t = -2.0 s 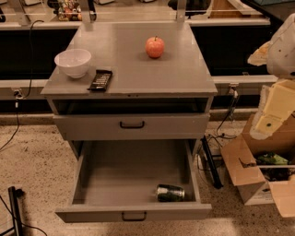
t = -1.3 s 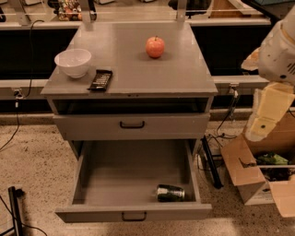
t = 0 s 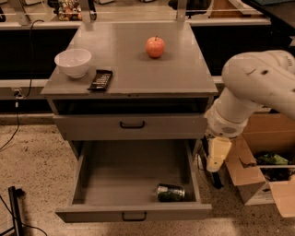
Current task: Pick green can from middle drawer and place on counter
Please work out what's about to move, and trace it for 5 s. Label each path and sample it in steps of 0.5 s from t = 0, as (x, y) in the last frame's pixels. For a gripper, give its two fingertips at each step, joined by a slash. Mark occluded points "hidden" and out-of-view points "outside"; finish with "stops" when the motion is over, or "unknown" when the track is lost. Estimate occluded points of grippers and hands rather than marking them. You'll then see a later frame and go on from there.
green can: (171, 193) (171, 193) (171, 193) (171, 193) (171, 193) (171, 193) (171, 193) (171, 193) (171, 193) (170, 190) (169, 187)
robot gripper: (211, 170)/(205, 118) (199, 172)/(196, 125) (195, 173)/(193, 128) (191, 182)/(189, 139) (185, 185)/(183, 143) (180, 187)/(178, 147) (175, 193)/(173, 155) (173, 196)/(171, 159) (172, 198)/(171, 163) (171, 197)/(171, 170) (172, 195)/(171, 174)

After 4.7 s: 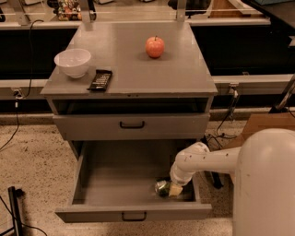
green can: (169, 187) (169, 187) (165, 180) (164, 171) (173, 160) (183, 147) (189, 132) (190, 114) (180, 94) (170, 80) (162, 74)
robot gripper: (171, 195)/(171, 174) (172, 195)/(171, 174) (168, 190)/(170, 169) (167, 182)/(169, 162) (178, 172)/(177, 150) (190, 159)/(186, 136) (200, 143)/(191, 119) (203, 124)/(192, 100) (193, 103)/(182, 80) (183, 89)/(173, 66) (173, 84)/(167, 62)

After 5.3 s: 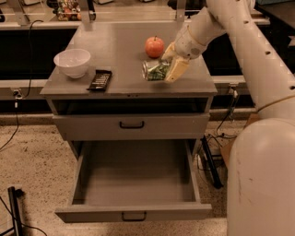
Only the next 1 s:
green can: (157, 70) (162, 68) (165, 64)
robot gripper: (167, 81)/(162, 59) (171, 80)/(168, 58) (172, 76)/(170, 53)

